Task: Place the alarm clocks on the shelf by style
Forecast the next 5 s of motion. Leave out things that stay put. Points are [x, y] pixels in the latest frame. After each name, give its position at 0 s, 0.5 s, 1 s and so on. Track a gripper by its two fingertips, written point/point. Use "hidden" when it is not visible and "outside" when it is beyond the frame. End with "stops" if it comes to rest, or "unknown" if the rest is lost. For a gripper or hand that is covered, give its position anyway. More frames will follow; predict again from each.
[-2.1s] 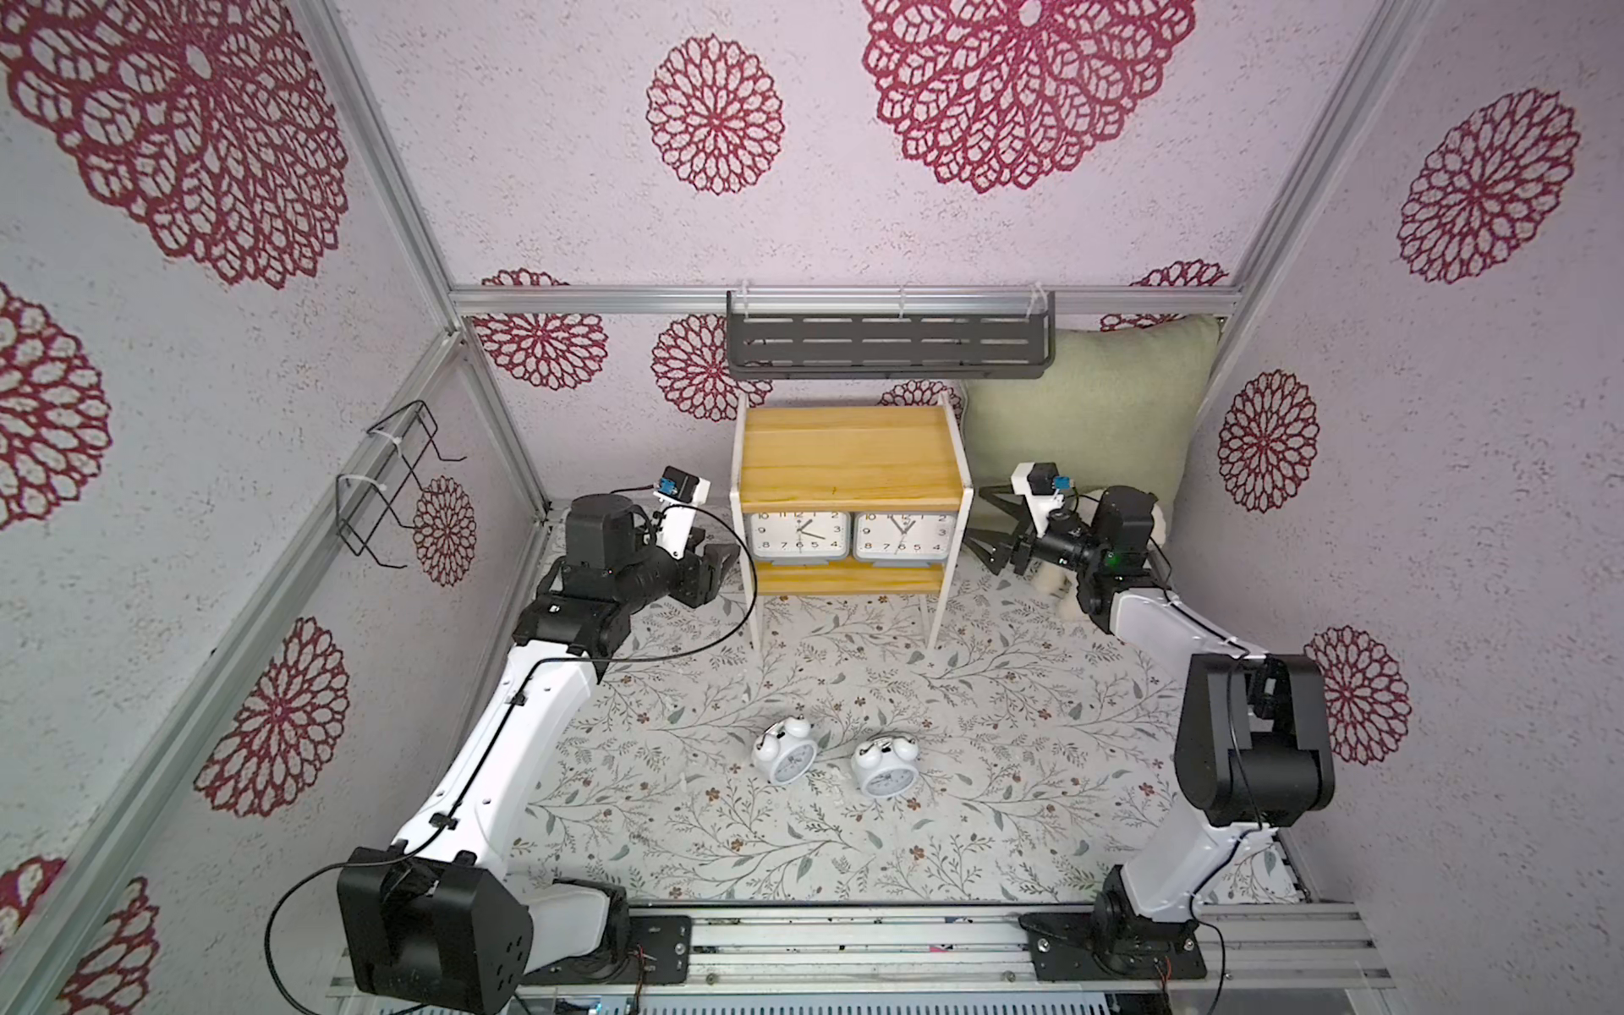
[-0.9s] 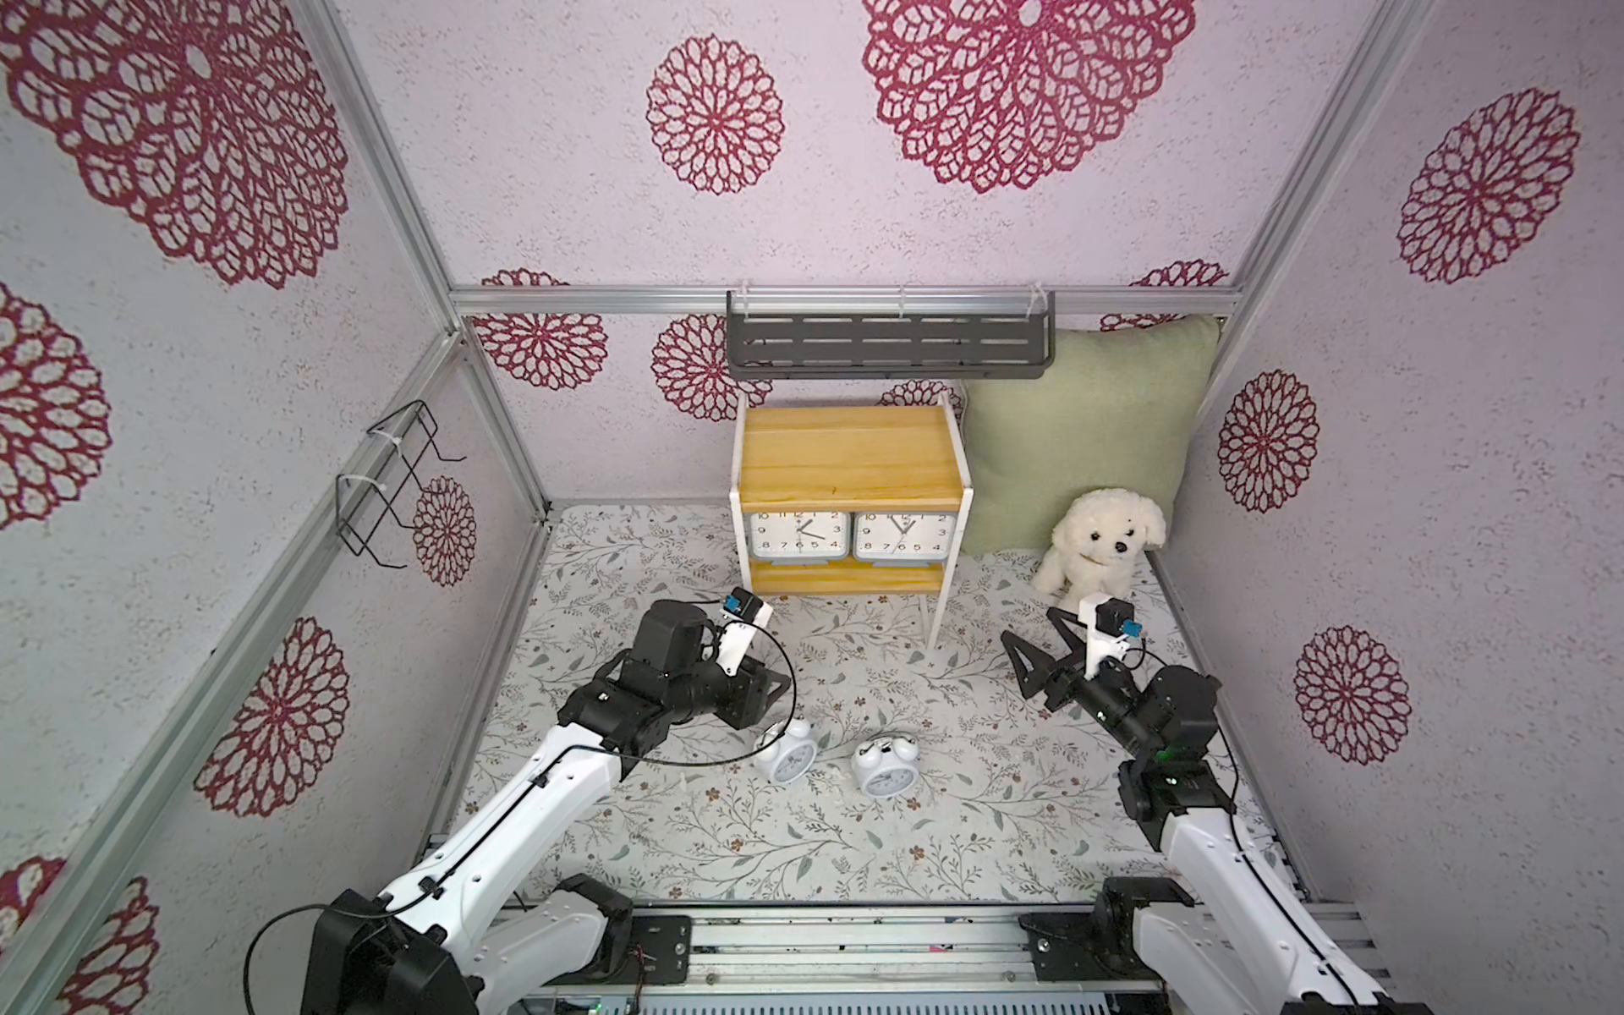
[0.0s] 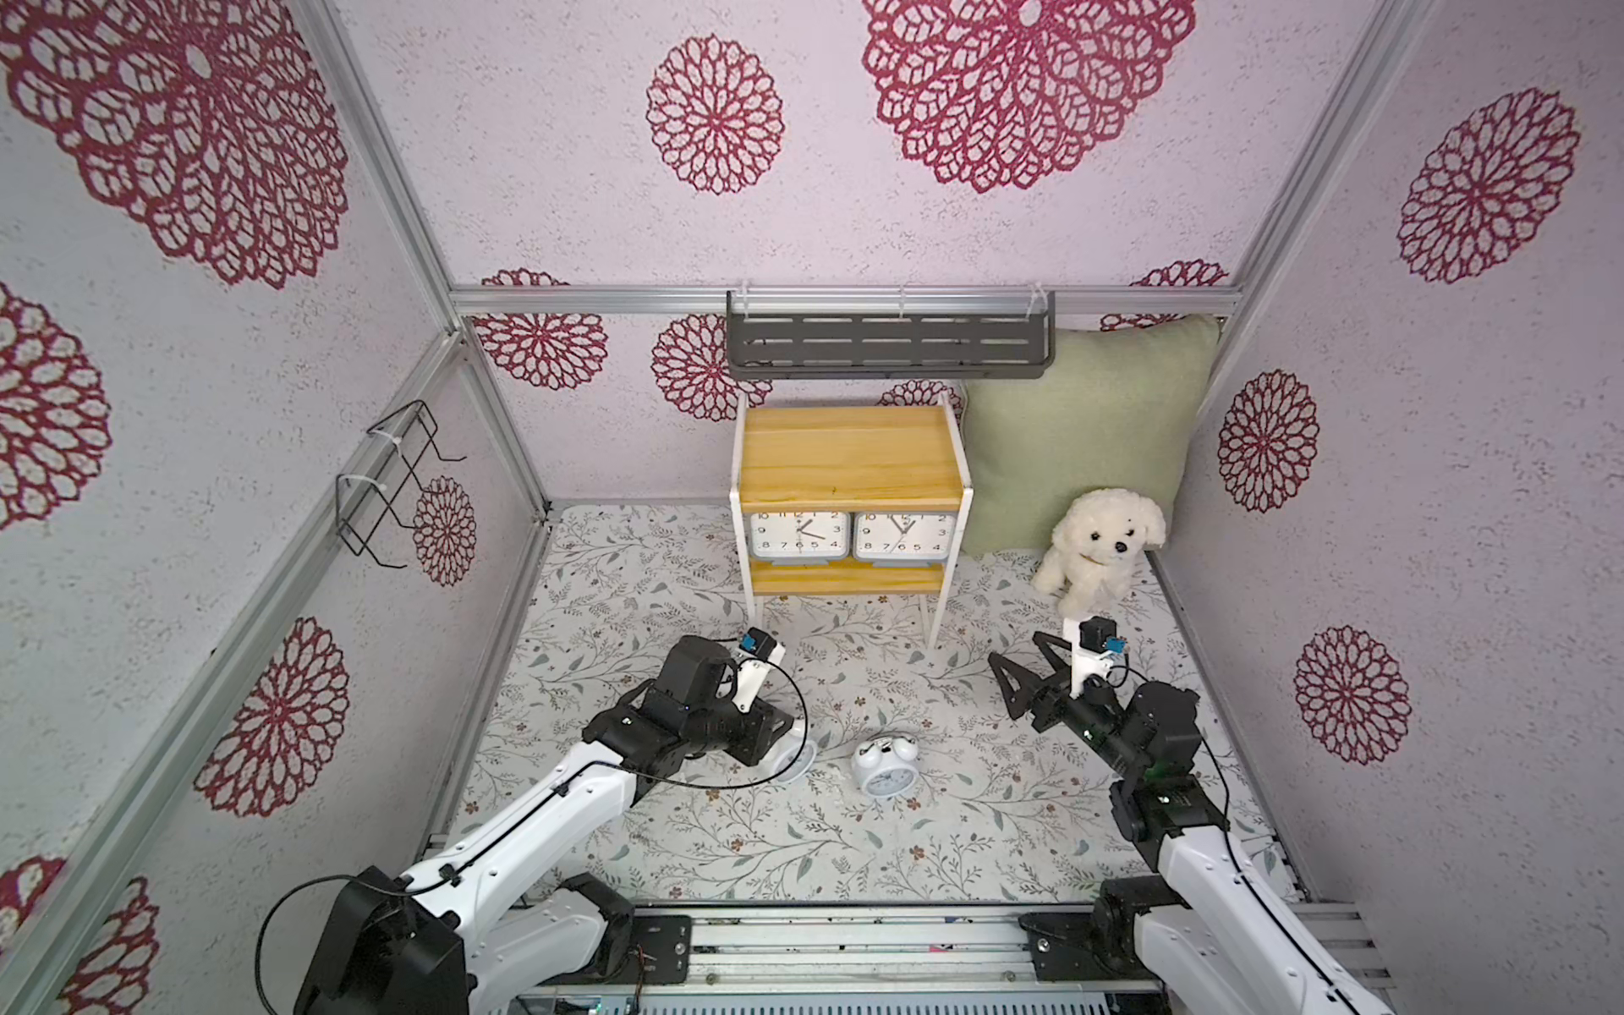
white twin-bell alarm clock: [787, 751] [789, 746] [799, 700] [837, 677] [861, 680] [866, 678] [867, 683] [869, 682] [872, 663] [886, 619] [892, 509]
robot's left gripper: [776, 716]/[793, 725] [783, 723]/[785, 725] [796, 679]/[798, 680] [848, 627]/[849, 629] [867, 645]/[868, 647] [874, 644]/[874, 646] [879, 650]/[879, 652] [878, 645]/[880, 652] [870, 609]/[882, 637] [712, 522]/[750, 541] [692, 521]/[726, 530]
robot's right gripper: [989, 657]/[1032, 637] [989, 657]/[1031, 637] [963, 677]/[995, 644] [926, 686]/[941, 631] [902, 688]/[910, 631] [895, 700]/[899, 642] [891, 699]/[894, 651] [891, 693]/[892, 662] [891, 677]/[896, 647] [905, 631]/[915, 603] [910, 525]/[927, 498]

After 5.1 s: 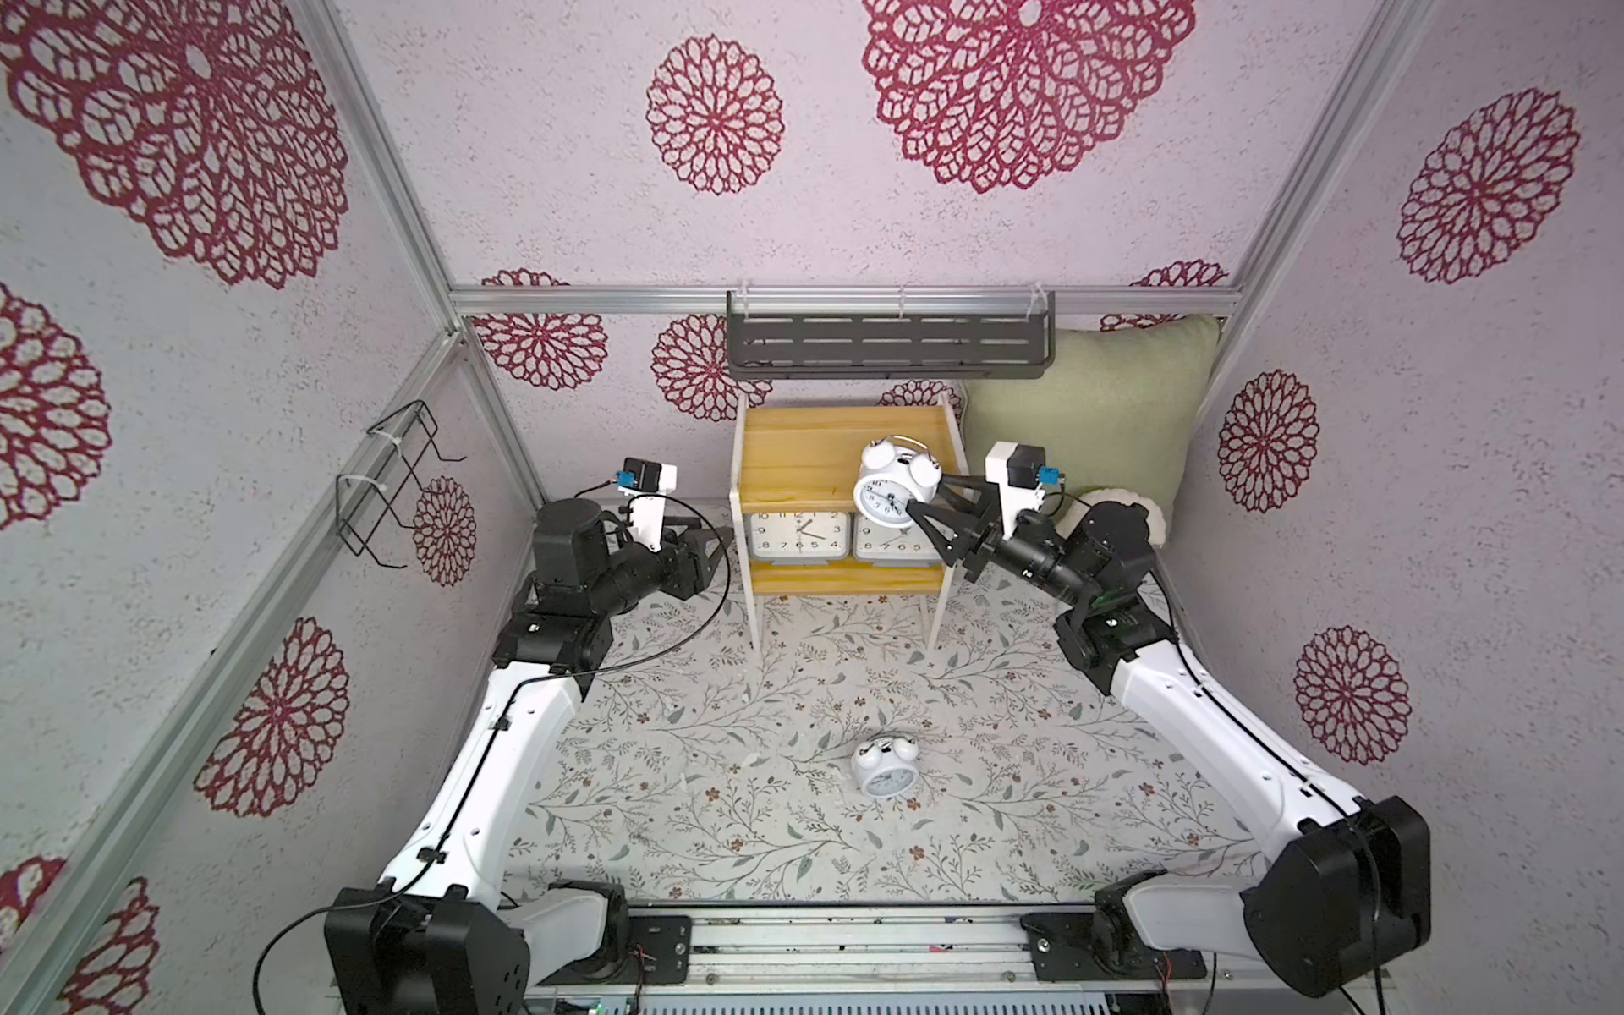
white twin-bell alarm clock: [893, 487] [899, 438] [901, 425] stops
robot's left gripper: [697, 523]/[730, 533] [719, 515]/[741, 527] [730, 522]/[746, 532] [738, 528]/[748, 535] stops
robot's right gripper: [911, 503]/[930, 479] [913, 440]/[939, 424] [911, 436]/[937, 422] [914, 442]/[940, 429] [918, 441]/[945, 428] [917, 443]/[943, 431] [914, 445]/[940, 432] [904, 447]/[944, 427] [908, 445]/[955, 423] [918, 444]/[969, 422] [926, 442]/[980, 421]

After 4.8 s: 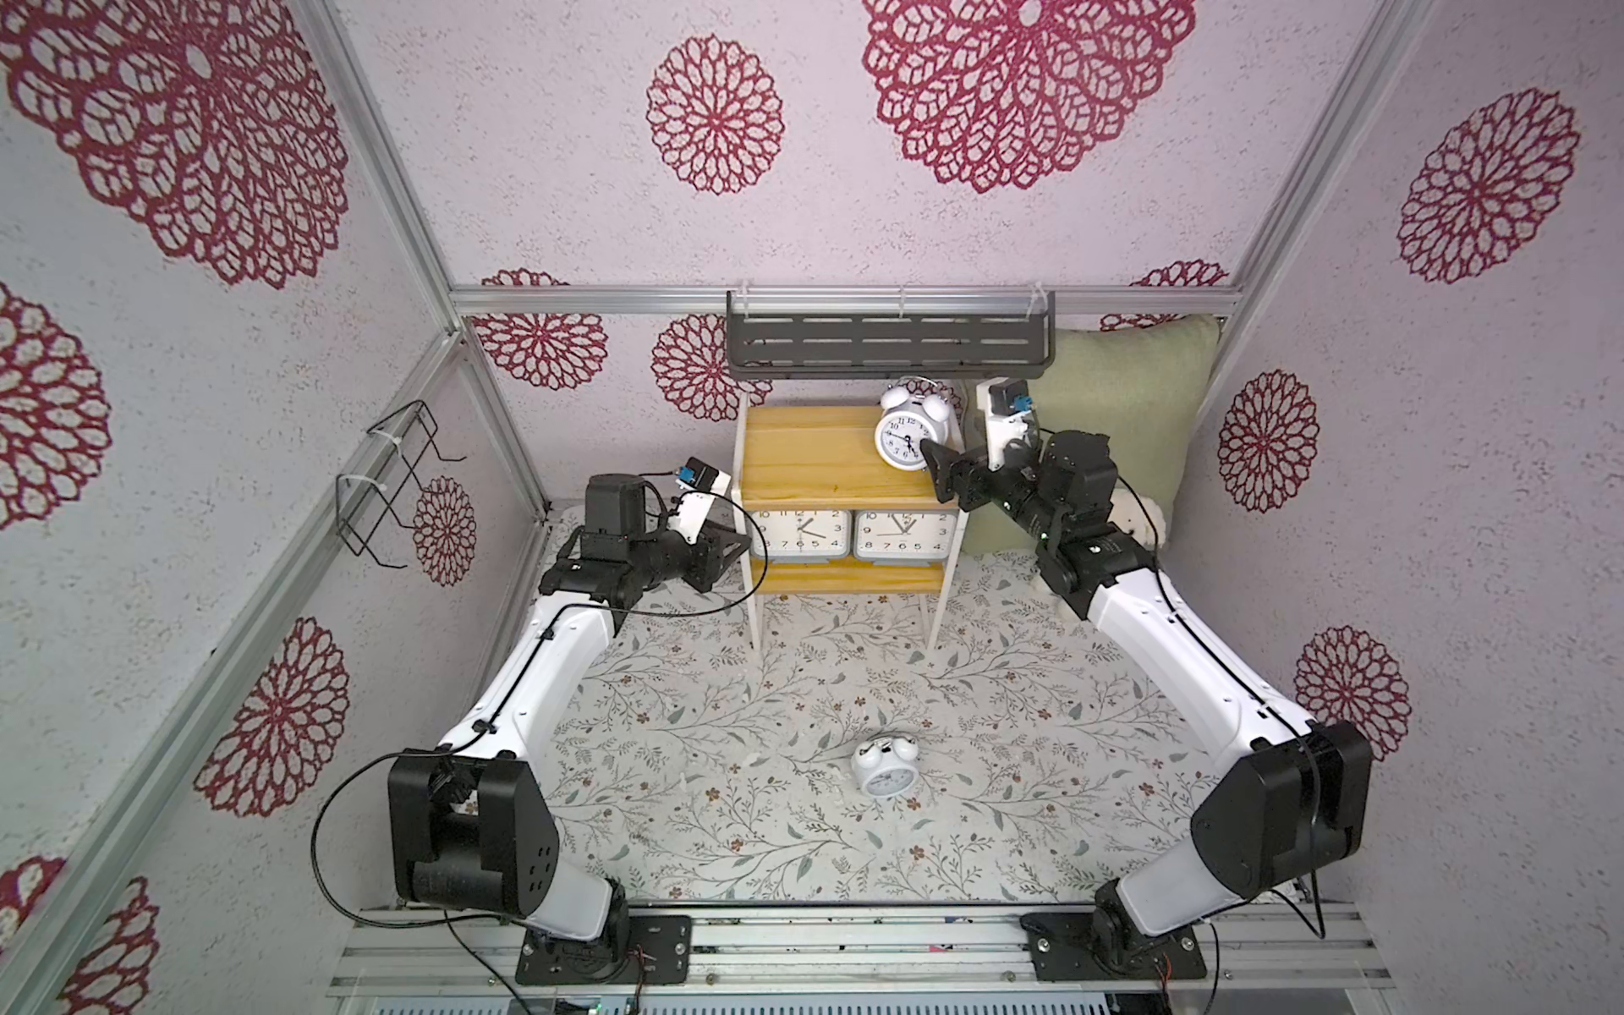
white twin-bell alarm clock: [886, 766] [886, 766] [886, 766] [886, 766] [886, 766] [886, 766] [886, 766] [886, 767] [886, 769] [883, 766] [882, 713]
robot's left gripper: [736, 535]/[748, 543] [736, 535]/[748, 543] [732, 533]/[749, 544] [712, 538]/[737, 552] [741, 604]/[764, 620] [770, 644]/[790, 660] [776, 648]/[796, 664] [773, 651]/[793, 666] [772, 654]/[791, 670] [772, 653]/[792, 670] [787, 639]/[815, 678]
robot's right gripper: [925, 443]/[978, 421] [930, 441]/[986, 420] [931, 441]/[989, 419] [947, 456]/[1009, 430] [956, 590]/[1005, 553] [930, 719]/[957, 686] [911, 747]/[932, 714] [897, 758]/[911, 726] [892, 751]/[897, 737] [893, 749]/[894, 746] [905, 693]/[906, 690]

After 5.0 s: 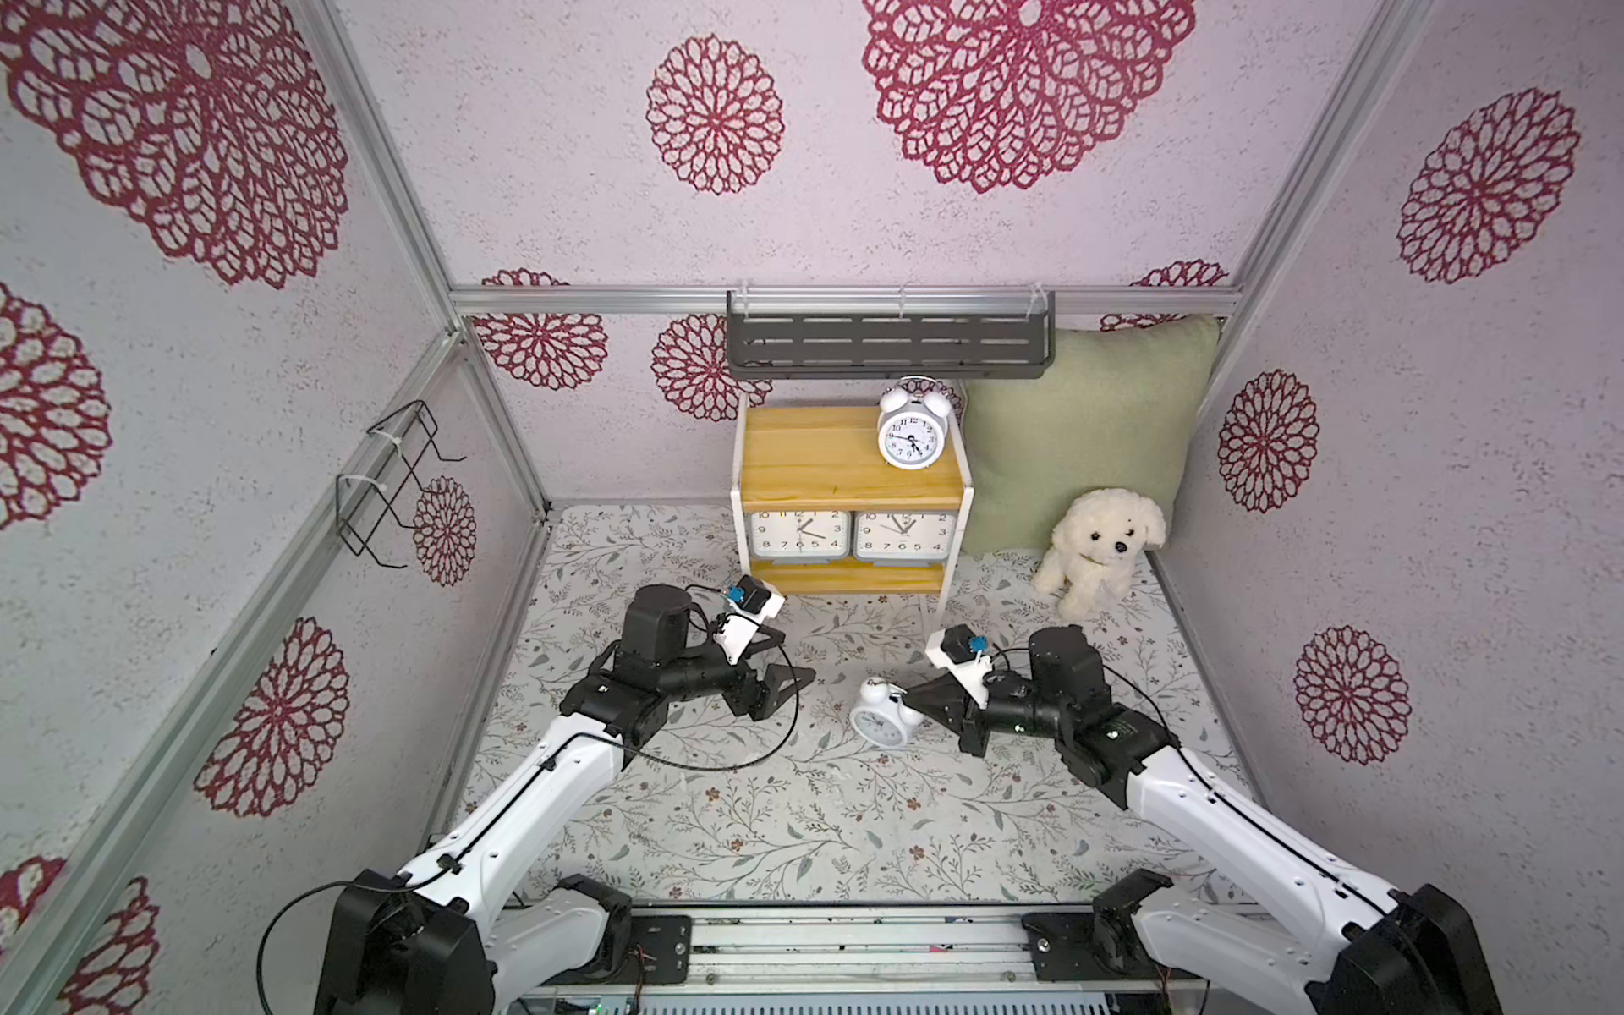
white twin-bell alarm clock: [883, 716] [875, 675] [878, 680] [878, 682] [878, 683] [872, 677] [838, 595] [806, 477] [793, 427] stops
robot's left gripper: [784, 639]/[814, 677] [821, 632]/[833, 686] [841, 637]/[847, 692] [851, 644]/[854, 695] [859, 659]/[860, 697] [855, 661]/[857, 691] [809, 588]/[824, 616] [771, 459]/[796, 478] [759, 422]/[785, 432] [762, 420]/[788, 430] [769, 430]/[794, 442]
robot's right gripper: [903, 700]/[904, 697] [902, 655]/[902, 651] [900, 660]/[900, 656] [898, 661]/[898, 658] [897, 662]/[897, 658] [896, 662]/[899, 627] [942, 594]/[973, 551] [954, 546]/[993, 520] [949, 533]/[985, 512] [952, 523]/[977, 509] [951, 524]/[972, 512]

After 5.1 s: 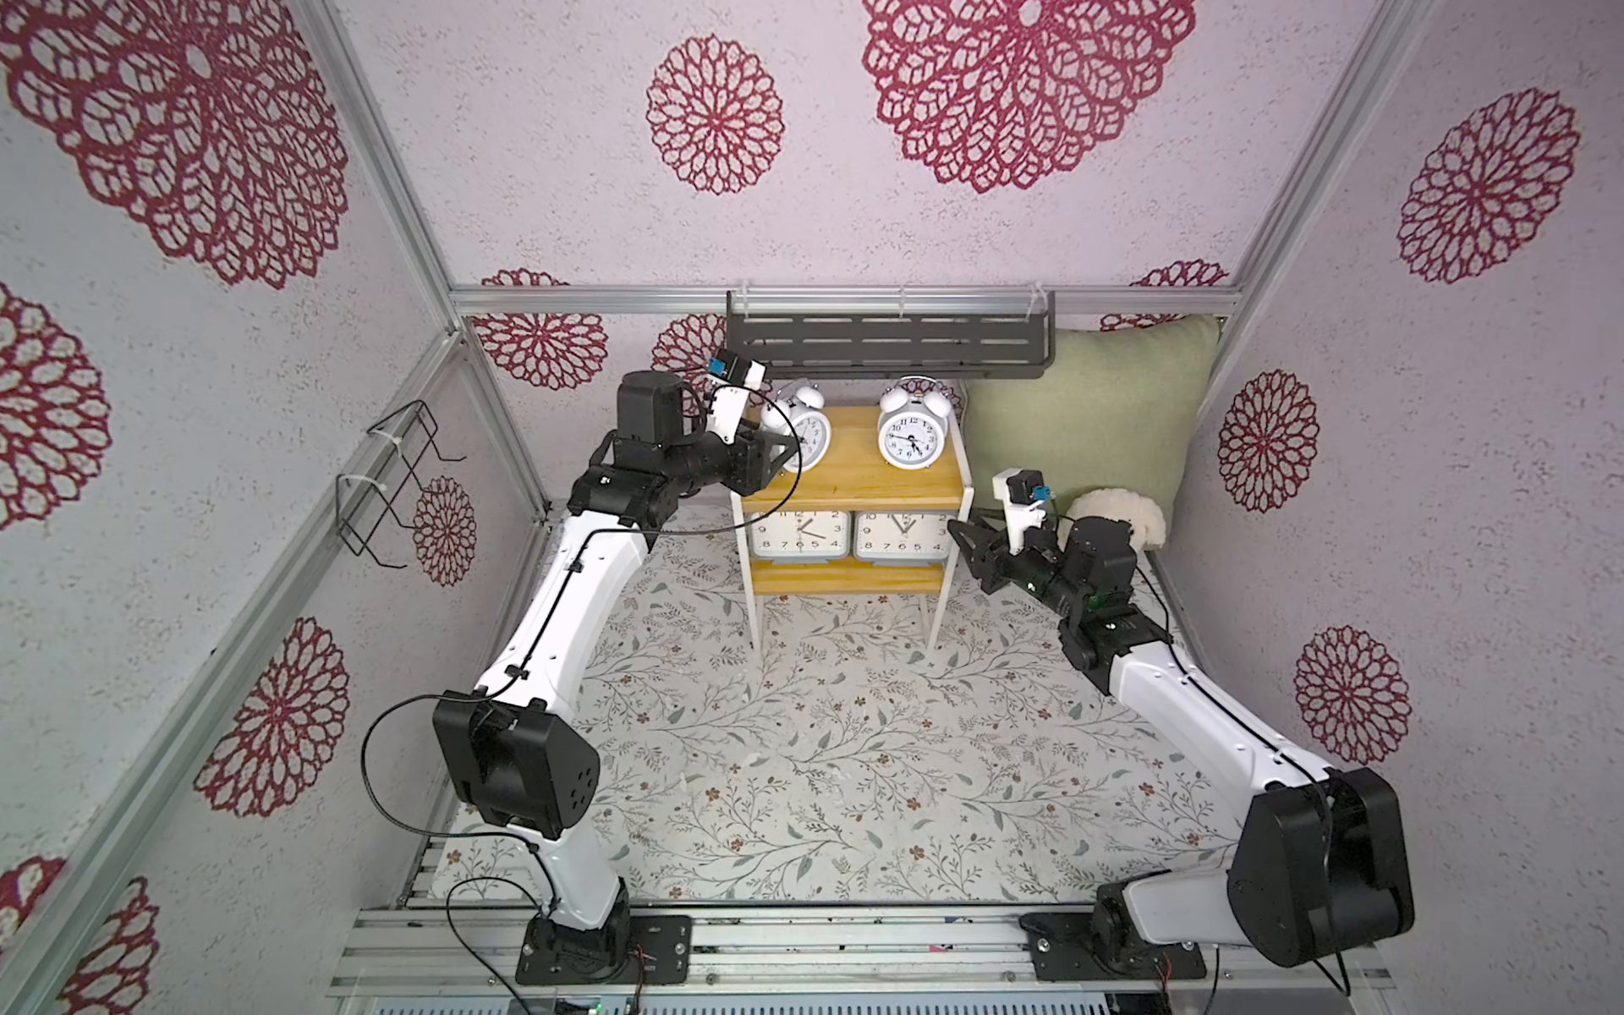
robot's left gripper: [770, 432]/[794, 444] [772, 431]/[796, 444] [765, 422]/[801, 442] [755, 420]/[799, 444] [738, 423]/[785, 449] [722, 420]/[771, 445] [716, 420]/[766, 444] [714, 424]/[767, 449] [676, 438]/[744, 470] [627, 501]/[701, 516] [571, 592]/[640, 580]
robot's right gripper: [950, 523]/[971, 512] [948, 522]/[968, 511] [948, 522]/[968, 511] [948, 522]/[968, 511] [948, 522]/[968, 511] [948, 524]/[967, 513] [948, 525]/[967, 514] [947, 526]/[968, 514] [949, 537]/[991, 515] [990, 567]/[1044, 552] [1024, 610]/[1089, 610]

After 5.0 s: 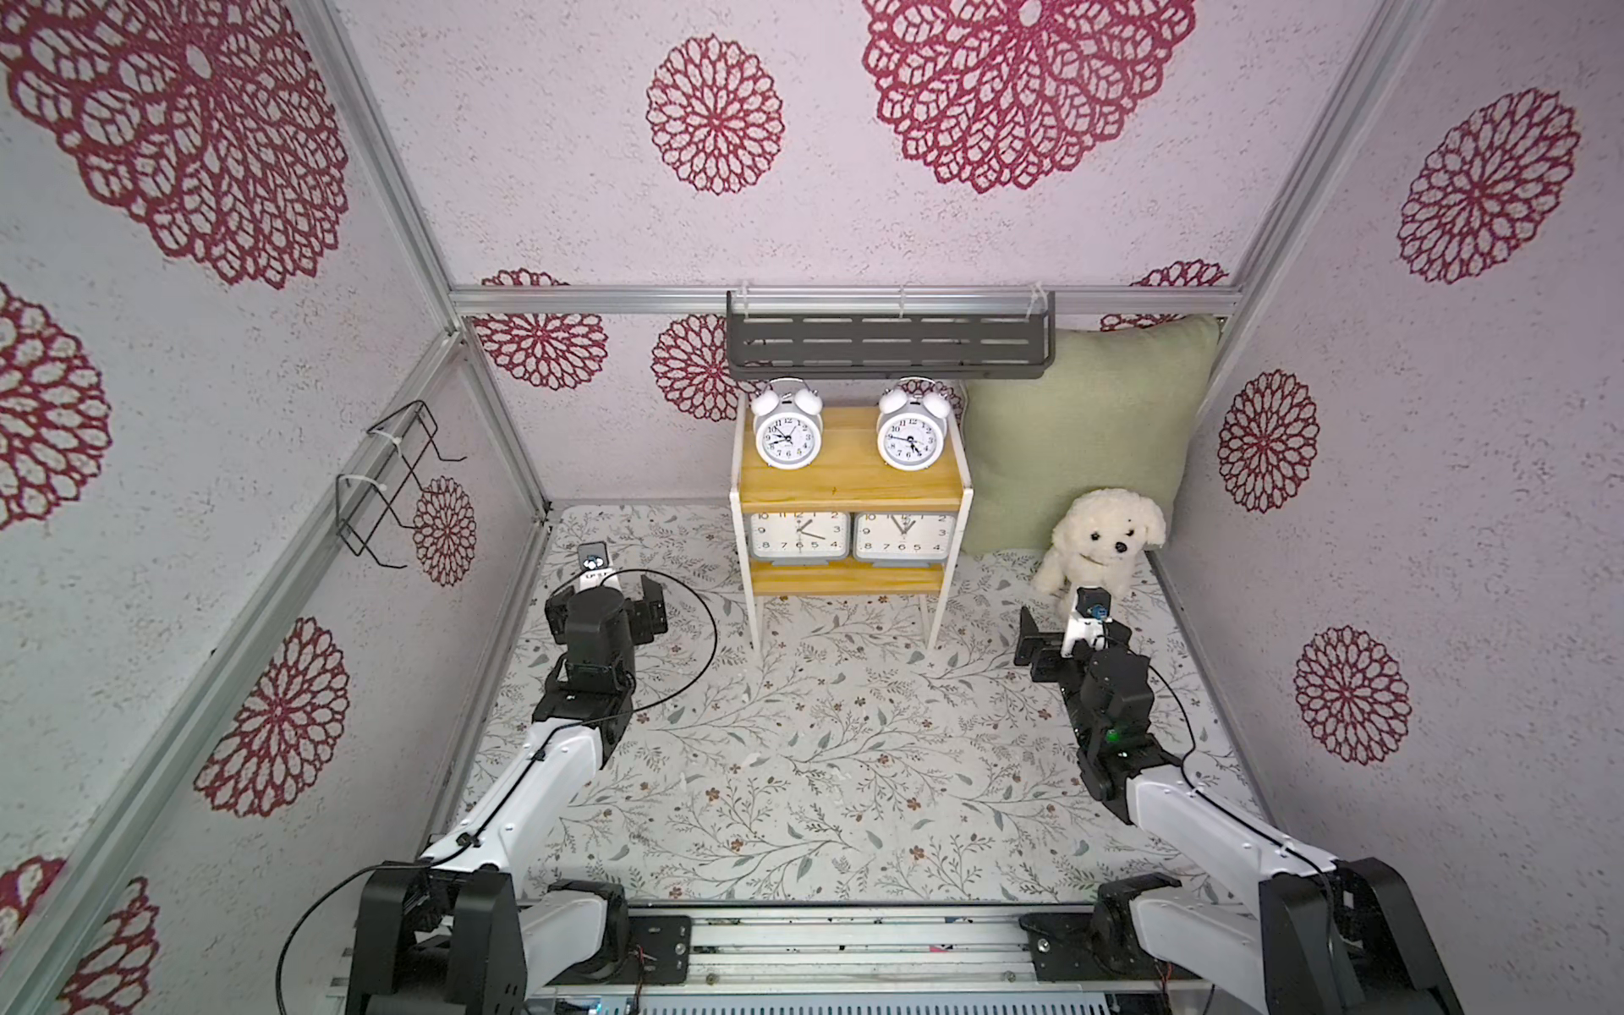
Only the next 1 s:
robot's left gripper: [571, 592]/[640, 580] [554, 643]/[619, 626] [564, 628]/[626, 615]
robot's right gripper: [1024, 610]/[1089, 610] [1045, 633]/[1108, 638] [1031, 640]/[1094, 641]

